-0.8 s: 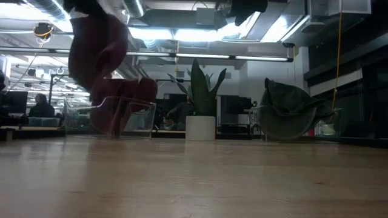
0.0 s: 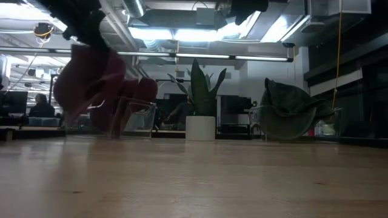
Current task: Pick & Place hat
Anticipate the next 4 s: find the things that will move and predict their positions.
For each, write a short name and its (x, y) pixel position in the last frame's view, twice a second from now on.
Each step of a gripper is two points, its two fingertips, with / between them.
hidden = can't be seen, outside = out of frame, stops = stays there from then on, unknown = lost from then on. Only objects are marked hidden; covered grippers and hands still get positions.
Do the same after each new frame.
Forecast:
maroon cap: (89, 79) (99, 68) (115, 70) (107, 92) (107, 99) stops
robot's left gripper: (106, 52)/(106, 52) (113, 37)/(113, 37) (119, 34)/(119, 34) (114, 61)/(114, 61) (115, 71)/(116, 70) (117, 73)/(125, 73) (117, 75)/(124, 76) (107, 67)/(115, 70) (103, 53)/(111, 54)

